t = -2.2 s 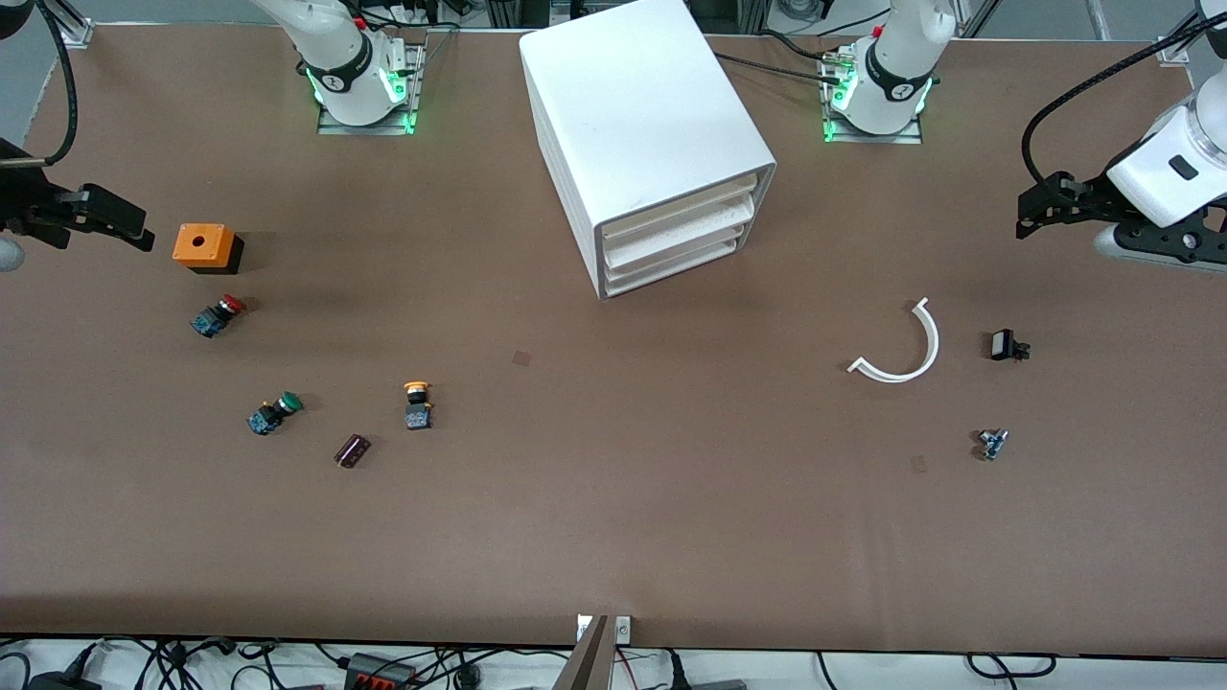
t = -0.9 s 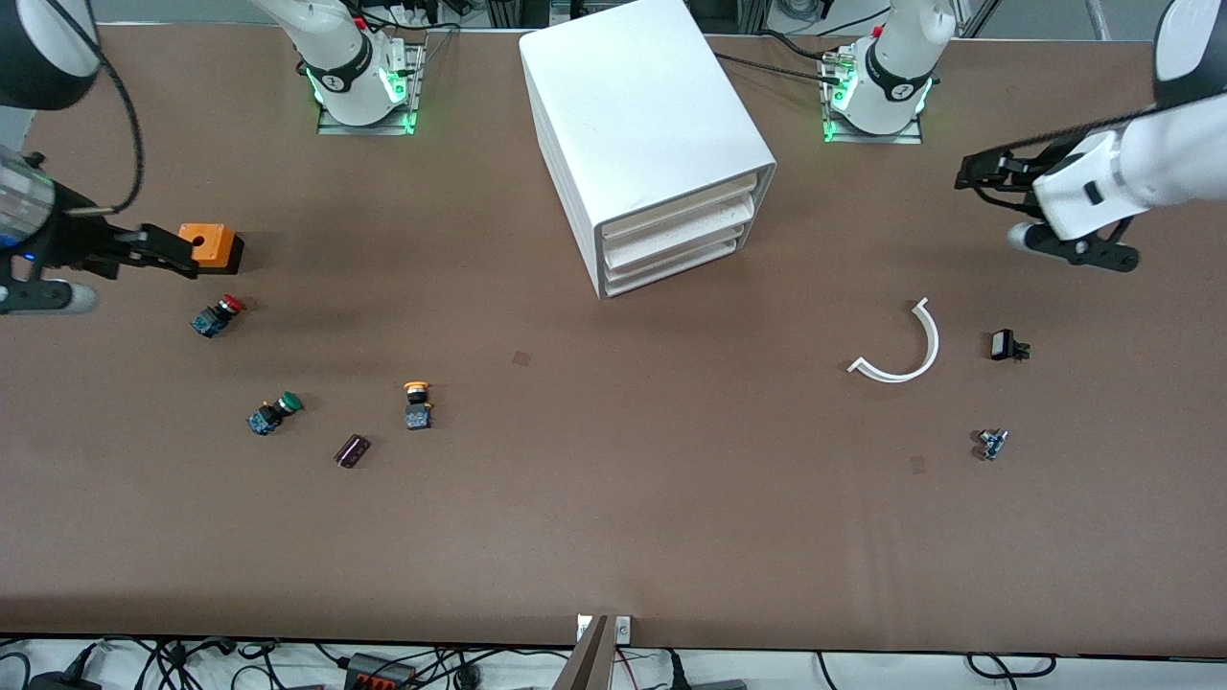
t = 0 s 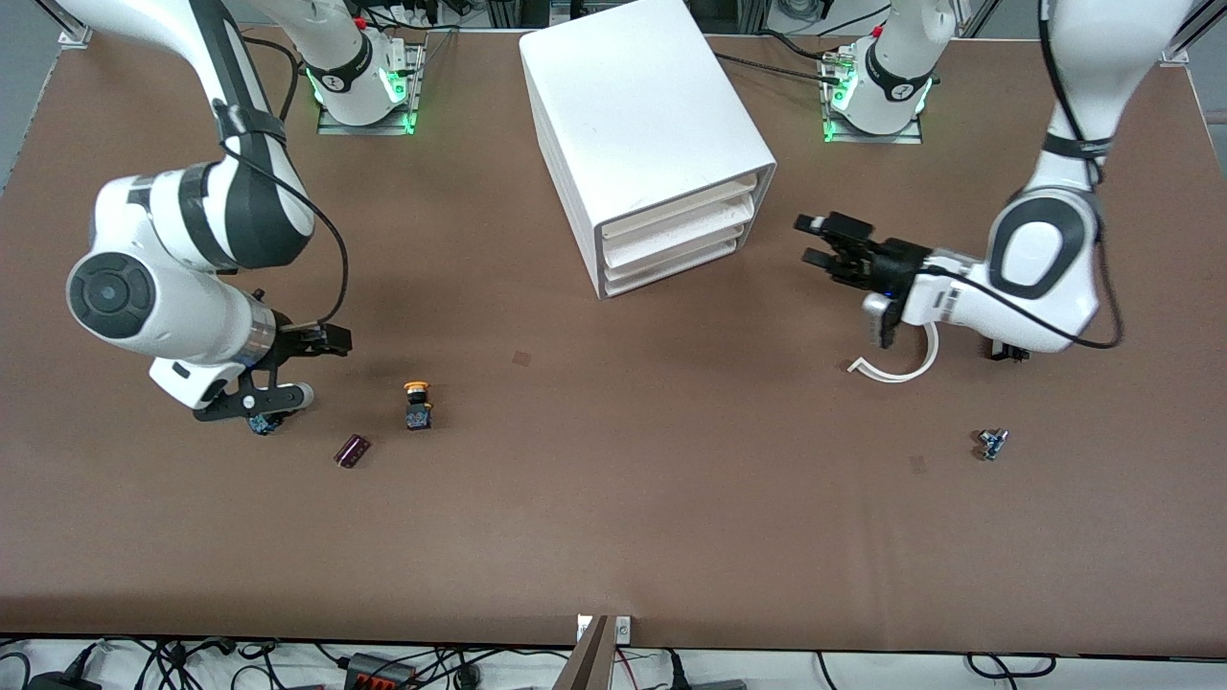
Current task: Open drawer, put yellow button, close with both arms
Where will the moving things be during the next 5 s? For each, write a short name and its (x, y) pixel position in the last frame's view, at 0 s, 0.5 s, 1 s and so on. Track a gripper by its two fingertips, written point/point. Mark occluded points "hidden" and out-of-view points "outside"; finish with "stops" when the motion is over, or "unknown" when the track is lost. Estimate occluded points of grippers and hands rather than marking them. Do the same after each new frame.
yellow push button: (418, 404) (418, 404) (418, 404) (418, 404) (418, 404) (419, 408) (428, 403) (478, 366) (577, 312) (677, 259) (687, 272)
white drawer: (663, 150) (663, 150) (663, 150) (663, 150) (681, 203) (698, 245) stops
robot's left gripper: (796, 222)/(803, 253) (737, 203)/(742, 234) (716, 187)/(718, 215) (712, 194)/(712, 199) (732, 245)/(732, 251) (759, 286)/(761, 300) (816, 279)/(846, 303) (910, 313)/(966, 330) (974, 344)/(1047, 361) (1013, 327)/(1094, 337) (991, 297)/(1065, 304)
robot's right gripper: (277, 360)/(339, 351) (327, 381)/(385, 375) (369, 398)/(422, 394) (382, 407)/(433, 403) (390, 406)/(439, 402) (406, 410)/(429, 408) (412, 415)/(436, 411) (486, 373)/(513, 364) (586, 298)/(613, 285) (660, 264)/(686, 253) (667, 279)/(692, 270)

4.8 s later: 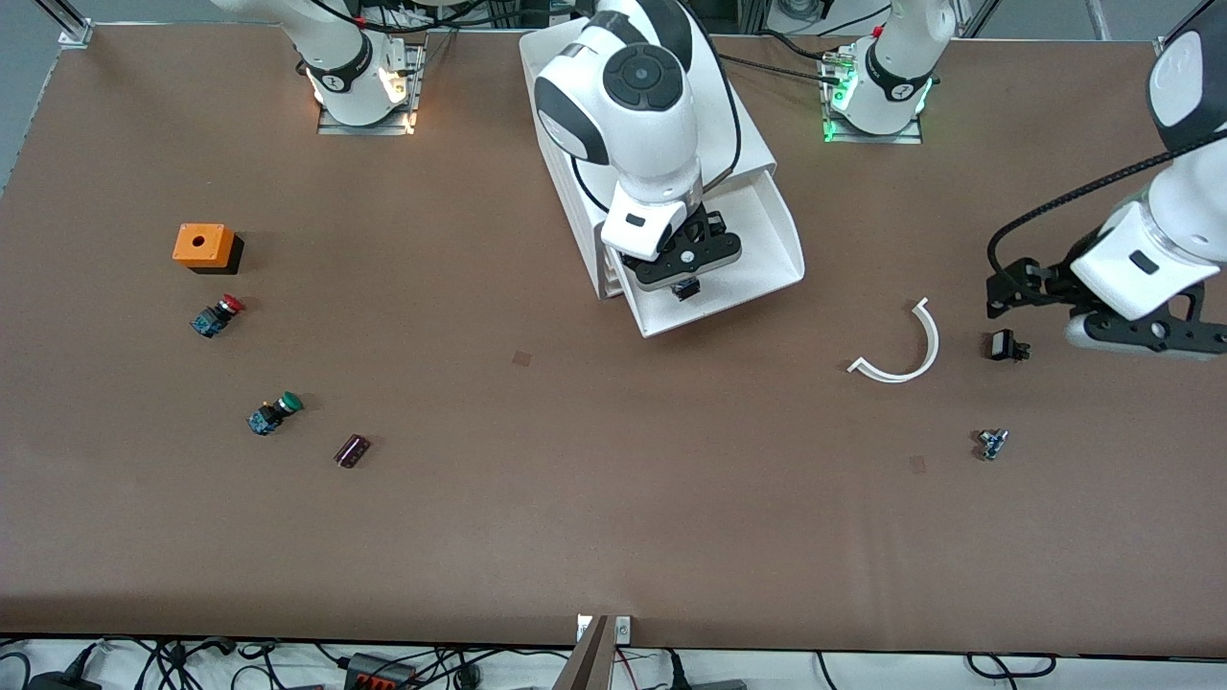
yellow push button: (683, 276) (694, 267) (690, 268) (687, 263) (686, 263) (686, 263) (686, 263) (686, 263) (682, 251) (668, 217) (658, 195)
white drawer: (698, 245) (698, 245) (698, 245) (698, 245) (698, 245) (698, 245) (698, 245) (698, 245) (694, 234) (681, 199) (669, 166)
robot's left gripper: (991, 310)/(1067, 318) (993, 295)/(1067, 301) (988, 296)/(1063, 304) (989, 297)/(1063, 303) (962, 290)/(1030, 283) (866, 287)/(929, 278) (747, 326)/(804, 319) (723, 323)/(777, 315) (711, 317)/(762, 301) (679, 277)/(728, 254) (660, 249)/(710, 229)
robot's right gripper: (664, 280)/(690, 271) (677, 268)/(701, 259) (670, 270)/(706, 260) (647, 285)/(713, 272) (479, 342)/(550, 340) (259, 369)/(331, 376) (125, 362)/(198, 371) (32, 306)/(109, 311) (55, 270)/(130, 274) (69, 252)/(142, 255) (72, 254)/(146, 257)

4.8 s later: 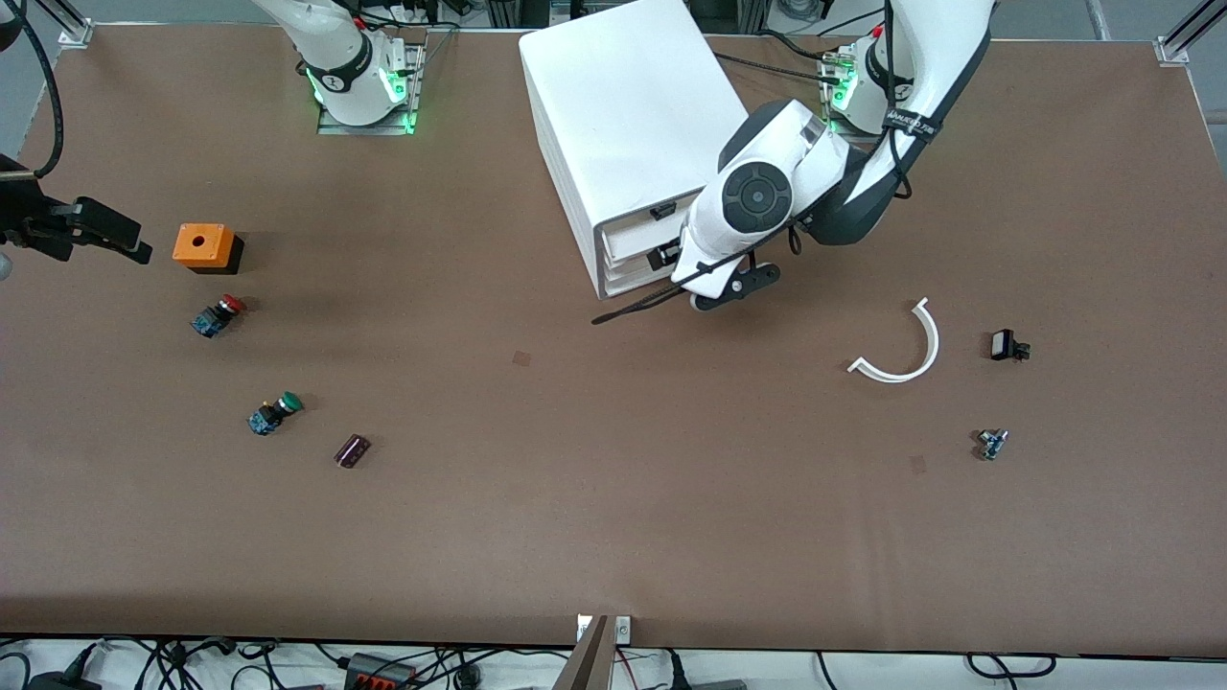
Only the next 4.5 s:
white drawer: (671, 174) (664, 151) stops
robot's left gripper: (664, 258)/(713, 237) (654, 238)/(705, 219) (674, 257)/(726, 237) (805, 288)/(866, 282) (942, 281)/(1006, 296) (1042, 277)/(1114, 287) (1026, 276)/(1101, 285) (1029, 264)/(1105, 272) stops

